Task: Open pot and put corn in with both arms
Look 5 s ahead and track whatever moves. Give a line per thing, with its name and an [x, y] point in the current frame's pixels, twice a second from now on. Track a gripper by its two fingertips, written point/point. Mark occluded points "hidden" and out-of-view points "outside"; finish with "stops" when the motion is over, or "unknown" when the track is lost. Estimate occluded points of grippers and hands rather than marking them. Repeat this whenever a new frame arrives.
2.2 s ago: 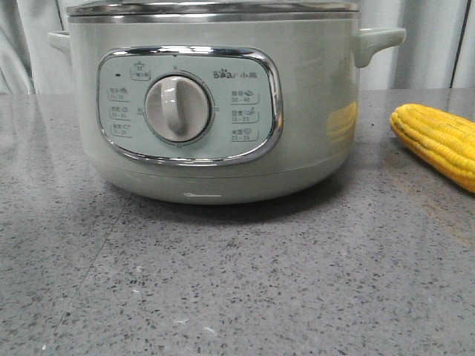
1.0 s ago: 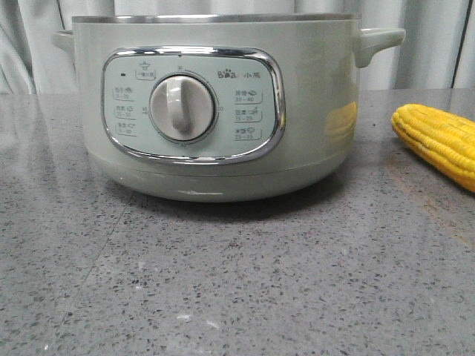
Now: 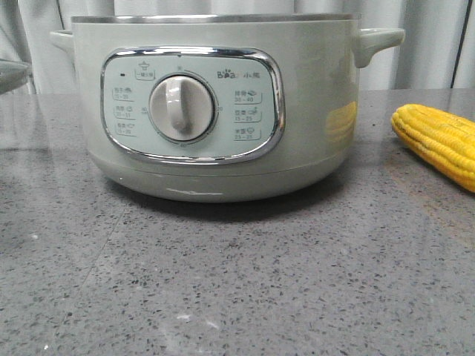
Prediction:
glass pot lid: [10, 75] [21, 138] [28, 163] [34, 171] stops
right gripper: outside outside outside outside outside outside outside outside [462, 132]/[474, 125] [450, 140]/[473, 130] [441, 147]/[472, 133]

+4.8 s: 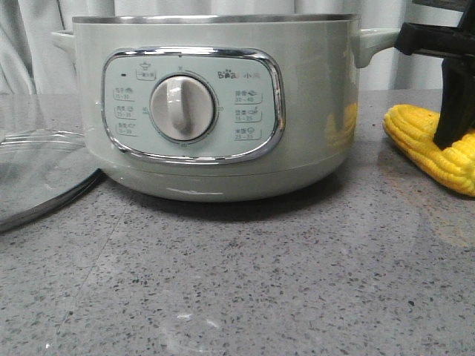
yellow corn cob: [437, 148] hidden hidden hidden [243, 9] hidden hidden hidden hidden hidden hidden
right gripper: [441, 147]/[472, 133] outside outside outside [230, 13]/[287, 10] outside outside outside outside outside outside

